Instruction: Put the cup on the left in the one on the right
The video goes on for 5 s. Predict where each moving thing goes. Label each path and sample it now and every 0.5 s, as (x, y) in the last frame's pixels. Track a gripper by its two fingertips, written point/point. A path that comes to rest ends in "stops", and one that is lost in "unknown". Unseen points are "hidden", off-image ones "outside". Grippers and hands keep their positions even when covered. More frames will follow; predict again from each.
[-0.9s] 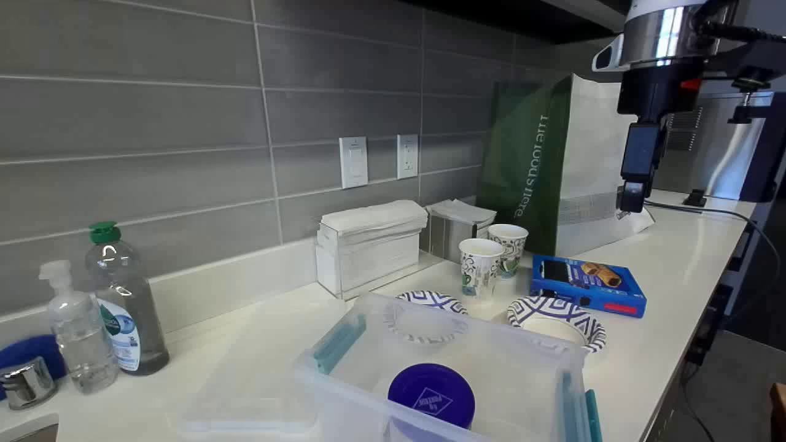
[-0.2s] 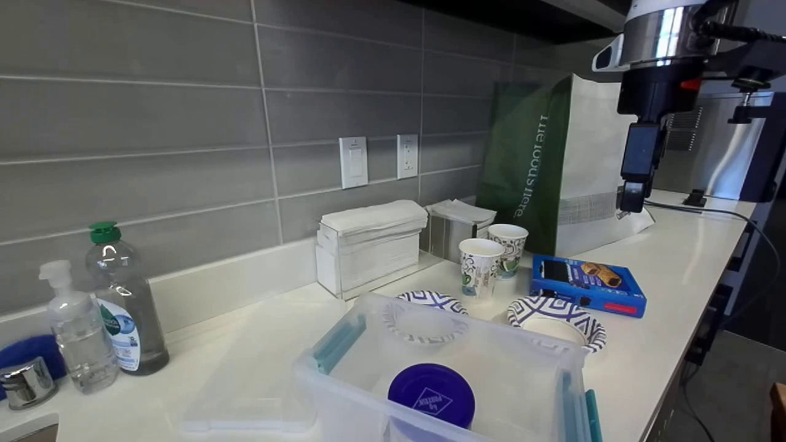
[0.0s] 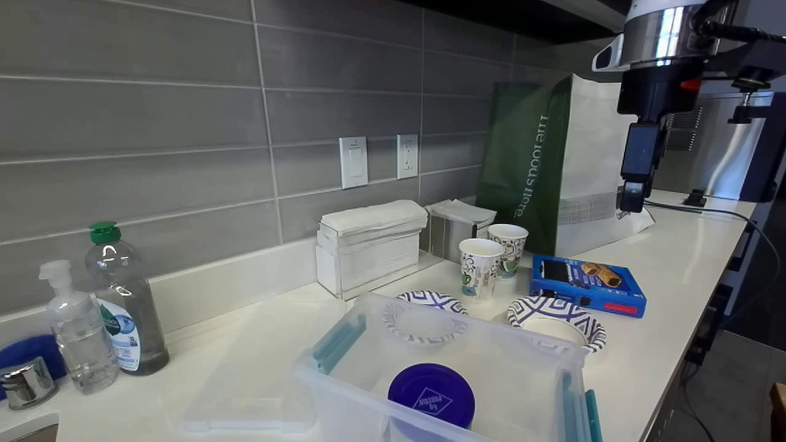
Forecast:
patterned paper cup: (480, 269) (480, 269) (480, 269) (480, 269) (480, 269) (478, 270) (489, 249) (503, 211) (519, 190) (532, 188) (528, 193)
gripper: (639, 197)/(631, 212) (637, 197)/(628, 211) (579, 213)/(558, 225) (523, 233)/(499, 246) (486, 247)/(467, 257) (467, 259)/(462, 261) (474, 234)/(473, 235) (490, 191)/(489, 192) (504, 174)/(503, 174) (518, 176)/(517, 177) (516, 178)/(515, 179)

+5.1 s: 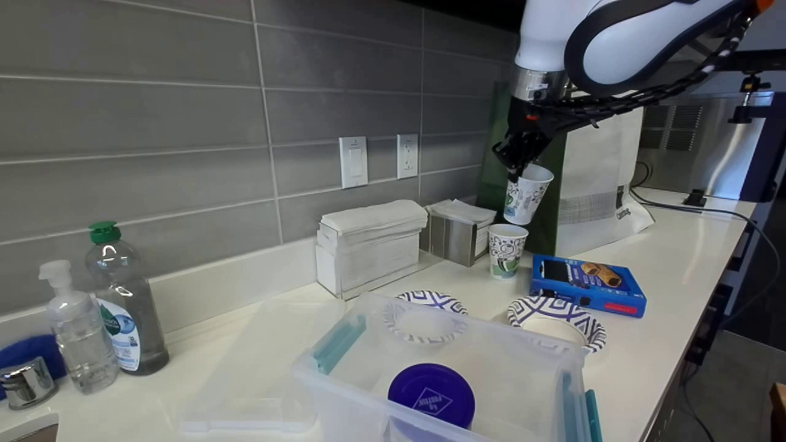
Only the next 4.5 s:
patterned paper cup: (527, 194) (518, 206) (521, 215) (518, 224) (515, 233) (510, 241) stops
gripper: (515, 179)/(513, 180) (508, 190)/(506, 190) (509, 199)/(507, 199) (511, 208)/(510, 208) (506, 217)/(504, 217) (507, 220)/(500, 221) (515, 207)/(489, 212) (518, 192)/(487, 203) (538, 183)/(505, 200) (569, 169)/(535, 184)

